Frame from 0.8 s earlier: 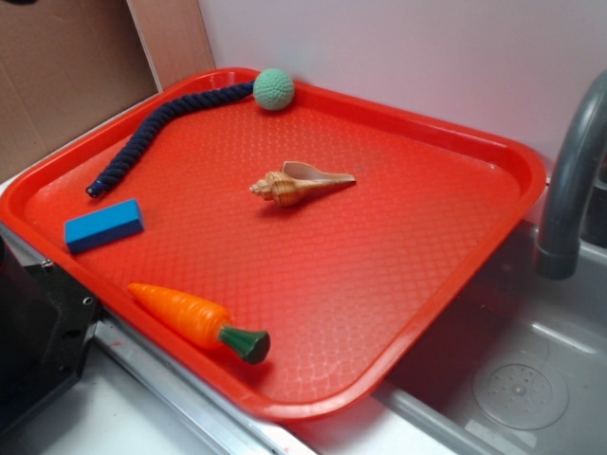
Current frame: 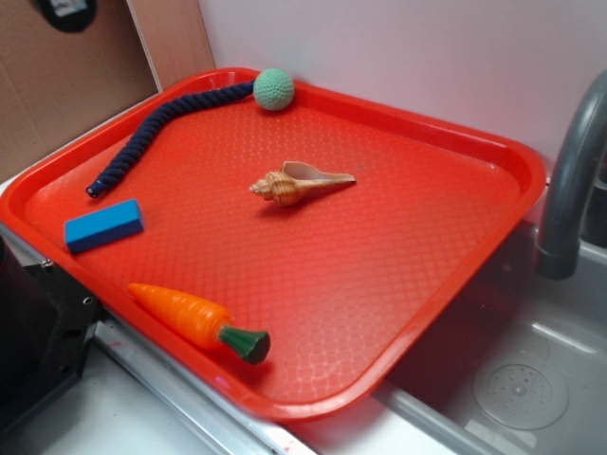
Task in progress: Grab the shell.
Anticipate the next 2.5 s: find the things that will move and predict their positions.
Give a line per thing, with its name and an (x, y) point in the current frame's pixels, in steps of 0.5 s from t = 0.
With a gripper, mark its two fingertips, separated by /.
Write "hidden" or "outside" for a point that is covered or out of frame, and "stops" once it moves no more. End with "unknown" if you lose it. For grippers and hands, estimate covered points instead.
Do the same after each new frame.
robot's right gripper: outside/(81, 22) (177, 29)/(209, 71) (251, 92)/(287, 132) (282, 160)/(315, 202) (295, 181)/(320, 214) (278, 172)/(304, 200)

